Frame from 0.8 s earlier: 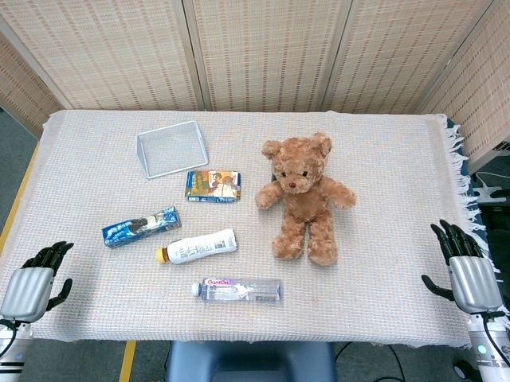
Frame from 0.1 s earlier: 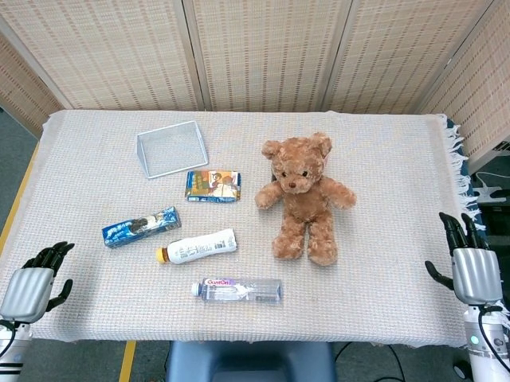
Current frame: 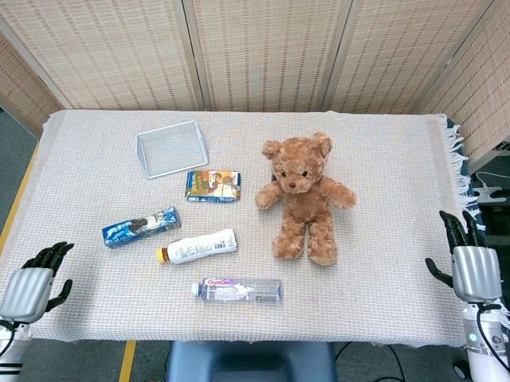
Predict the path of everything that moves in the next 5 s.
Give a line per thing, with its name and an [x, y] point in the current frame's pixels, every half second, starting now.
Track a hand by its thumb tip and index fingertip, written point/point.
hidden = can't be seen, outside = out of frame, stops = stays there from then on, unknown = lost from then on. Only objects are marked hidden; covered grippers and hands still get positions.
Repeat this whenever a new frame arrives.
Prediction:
brown teddy bear: [304, 197] [304, 197] [304, 197] [304, 197] [304, 197] [305, 198] [309, 197] [316, 196] [319, 194] stops
left robot hand: [69, 281]/[73, 244] [68, 282]/[71, 246] [69, 283]/[72, 247] [70, 285]/[74, 249] [71, 286]/[76, 250] [73, 286]/[78, 251] stops
right robot hand: [428, 259]/[441, 212] [397, 226]/[397, 193] [368, 218]/[366, 189] [356, 211]/[355, 185] [346, 211]/[344, 184] [347, 210]/[344, 187] [349, 209]/[347, 188] [355, 205]/[353, 184] [358, 205]/[357, 184] [357, 210]/[355, 188] [358, 212]/[357, 191]

